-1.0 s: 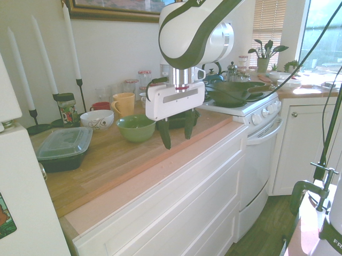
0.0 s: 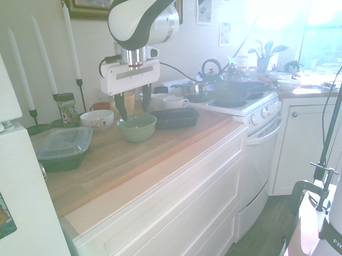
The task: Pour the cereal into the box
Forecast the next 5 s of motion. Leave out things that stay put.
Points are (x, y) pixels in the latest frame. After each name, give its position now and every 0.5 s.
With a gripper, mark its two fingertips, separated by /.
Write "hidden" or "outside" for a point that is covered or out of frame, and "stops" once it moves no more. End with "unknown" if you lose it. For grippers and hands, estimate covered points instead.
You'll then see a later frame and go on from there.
green bowl: (136, 128) (136, 128) (136, 128) (137, 128) (138, 126) (137, 119) (137, 111) (155, 98) (168, 101) (167, 98) (168, 97)
robot gripper: (126, 121)/(145, 112) (123, 130)/(140, 121) (120, 140)/(135, 130) (120, 142)/(131, 133) (122, 137)/(129, 130) (120, 126)/(127, 120) (119, 116)/(125, 111) (137, 99)/(143, 99) (152, 99)/(158, 100) (153, 92)/(158, 93) (155, 89)/(159, 91)

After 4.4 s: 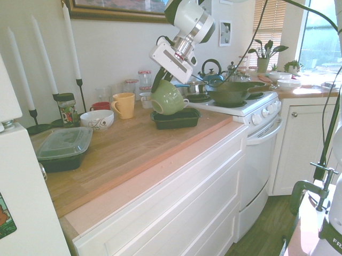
green bowl: (167, 98) (168, 98) (168, 97) (168, 97) (168, 96) (167, 95) (163, 96) (155, 100) (150, 105) (136, 120) (132, 128)
robot gripper: (152, 92)/(157, 94) (155, 89)/(159, 91) (157, 87)/(161, 89) (159, 84)/(163, 86) (159, 83)/(163, 86) (157, 84)/(161, 86) (150, 89)/(155, 91) (139, 100)/(144, 100) (135, 113)/(140, 109) (124, 132)/(129, 126) (120, 142)/(125, 135)

